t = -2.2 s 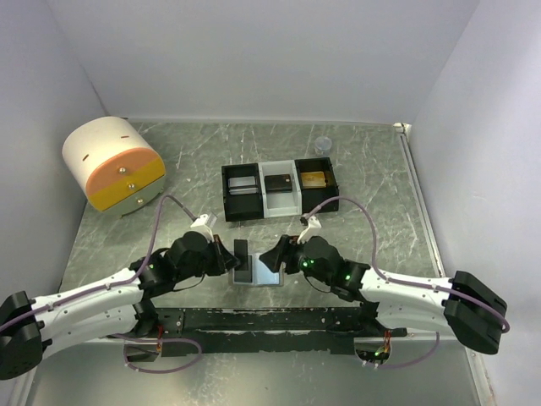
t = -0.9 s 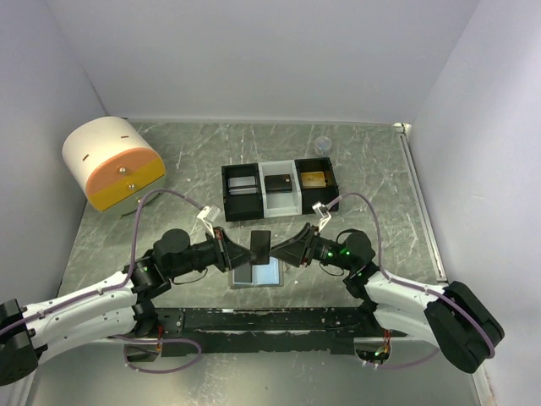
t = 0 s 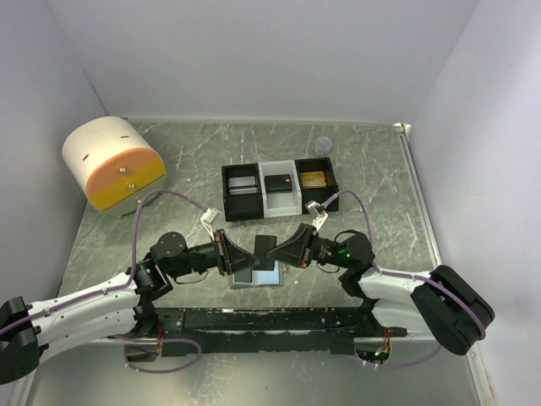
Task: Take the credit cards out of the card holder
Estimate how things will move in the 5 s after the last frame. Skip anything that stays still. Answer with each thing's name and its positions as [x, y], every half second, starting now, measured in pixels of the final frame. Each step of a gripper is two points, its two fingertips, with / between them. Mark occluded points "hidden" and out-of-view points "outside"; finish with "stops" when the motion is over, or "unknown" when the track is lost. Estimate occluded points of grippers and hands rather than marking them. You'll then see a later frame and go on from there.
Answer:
black credit card: [265, 252] [265, 253] [275, 231] [283, 208] hidden hidden hidden hidden hidden hidden hidden
robot's left gripper: [260, 260]/[260, 260] [259, 261]/[261, 262] [227, 239]/[247, 244] [186, 220]/[215, 223] [167, 214]/[197, 215] stops
robot's right gripper: [266, 253]/[266, 253] [266, 253]/[266, 253] [274, 228]/[275, 228] [286, 213]/[287, 213] [284, 193]/[285, 192] [276, 173]/[276, 172] [278, 177]/[279, 176] [280, 174]/[280, 173] [278, 179]/[279, 175] [275, 185]/[279, 172] [274, 186]/[279, 172]

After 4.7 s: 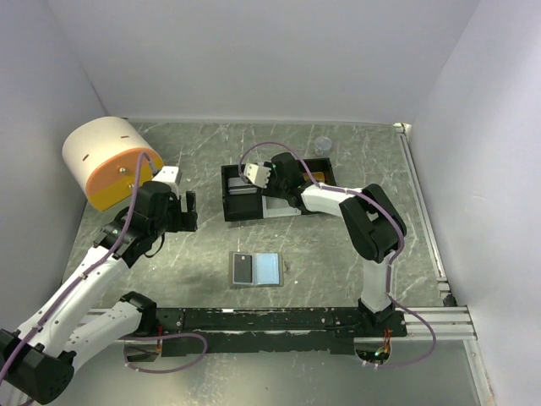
robot's left gripper: [167, 213]/[196, 215] [169, 213]/[197, 216] [171, 214]/[199, 217] [181, 217]/[207, 221] [213, 247]/[229, 248] [228, 259]/[239, 259] [232, 272]/[239, 273] [234, 278]/[234, 278] [231, 266]/[241, 266] [235, 275]/[238, 275] [235, 275]/[237, 275]
robot's right gripper: [274, 186]/[278, 173] [274, 173]/[282, 161] [265, 198]/[279, 195] [252, 247]/[262, 248] [248, 261]/[255, 262] [248, 268]/[255, 269] [248, 266]/[254, 268] [249, 264]/[254, 266] [250, 265]/[256, 266] stops

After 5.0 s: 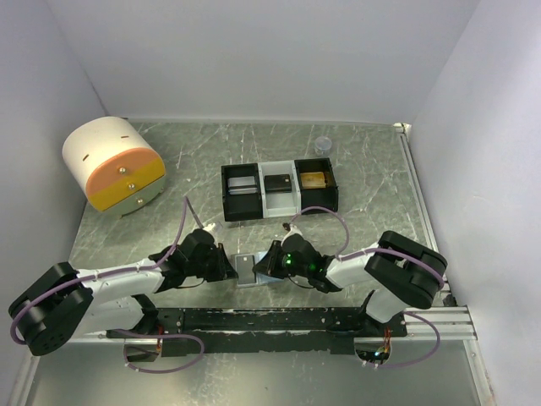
black credit card: [245, 270] [247, 270] [248, 270] [248, 270] [250, 270] [253, 270] stops
robot's left gripper: [236, 275]/[237, 275] [236, 275]/[236, 275] [235, 274]/[237, 273] [239, 270]/[246, 269] [241, 274]/[243, 274] [243, 273]/[244, 273] [243, 273]/[244, 273] [243, 273]/[244, 273] [242, 273]/[242, 273] [238, 273]/[239, 273] [241, 267]/[246, 268]
robot's right gripper: [253, 268]/[255, 269] [254, 269]/[255, 269] [258, 269]/[258, 269] [257, 269]/[258, 270] [259, 269]/[259, 269] [262, 268]/[263, 269] [259, 268]/[262, 269] [261, 267]/[263, 268] stops

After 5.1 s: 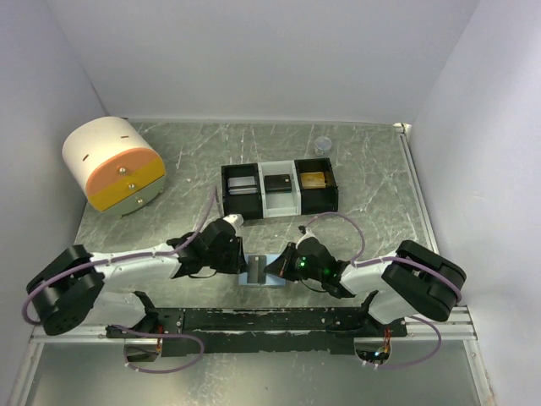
black credit card: [257, 269] [259, 269] [260, 269] [262, 269] [264, 268] [266, 266] [269, 261] [272, 256] [272, 247] [279, 231] [296, 199]
robot's left gripper: [242, 268]/[248, 269] [247, 271]/[249, 271] [246, 271]/[247, 272] [245, 271]/[250, 272] [253, 272]/[257, 273] [255, 274]/[257, 274] [255, 274]/[256, 274] [251, 273]/[253, 274] [235, 250]/[253, 253] [187, 214]/[215, 214] [170, 210]/[199, 210]
robot's right gripper: [265, 268]/[266, 269] [264, 269]/[265, 270] [267, 270]/[268, 270] [273, 268]/[273, 268] [273, 268]/[273, 268] [269, 268]/[271, 269] [265, 267]/[266, 267] [273, 255]/[274, 255] [273, 252]/[274, 252] [279, 234]/[280, 233] [293, 203]/[294, 202]

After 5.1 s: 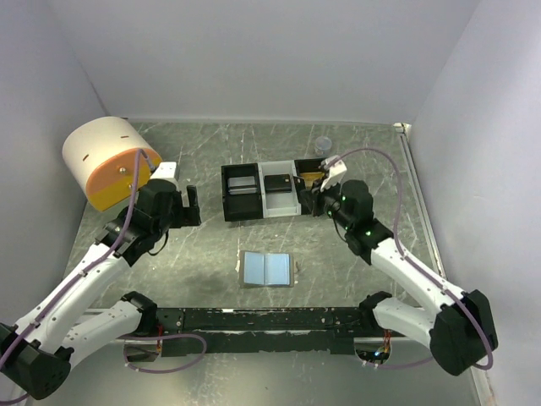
black credit card: [300, 190] [287, 178] hidden hidden hidden hidden hidden hidden [276, 183] stops
robot's left gripper: [168, 210]/[197, 209] [167, 211]/[197, 211] [167, 211]/[197, 210] [167, 211]/[197, 211] [166, 211]/[196, 210] [163, 210]/[193, 210] [163, 211]/[193, 210] [164, 211]/[194, 210] [164, 212]/[194, 211] [166, 212]/[196, 212] [189, 220]/[214, 222]
robot's right gripper: [300, 192]/[301, 191] [288, 182]/[289, 182] [280, 181]/[280, 180] [275, 176]/[275, 175] [277, 178]/[277, 177] [277, 180]/[277, 175] [276, 184]/[279, 170] [275, 186]/[279, 172] [272, 180]/[280, 163] [283, 163]/[312, 160] [267, 237]/[281, 237]

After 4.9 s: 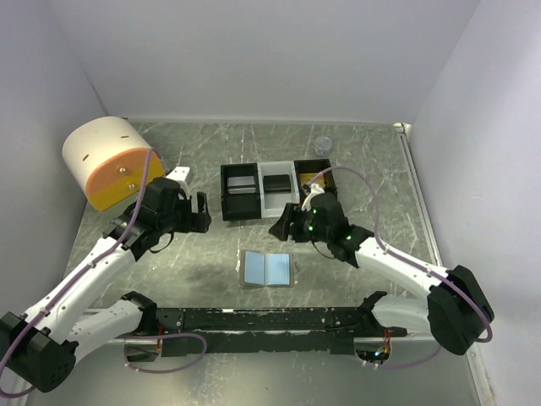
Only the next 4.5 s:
robot's left gripper: [183, 217]/[210, 219] [224, 249]/[241, 250] [239, 264]/[254, 264] [245, 270]/[255, 270] [255, 273]/[255, 273] [256, 273]/[256, 273] [252, 274]/[252, 274] [252, 274]/[252, 274] [251, 274]/[251, 274] [246, 272]/[250, 272]
robot's right gripper: [270, 231]/[285, 231] [272, 266]/[285, 267] [274, 265]/[286, 266] [274, 264]/[286, 266] [273, 264]/[286, 266] [278, 265]/[291, 267] [277, 266]/[287, 268] [273, 269]/[276, 270] [274, 266]/[275, 266] [277, 262]/[287, 262]

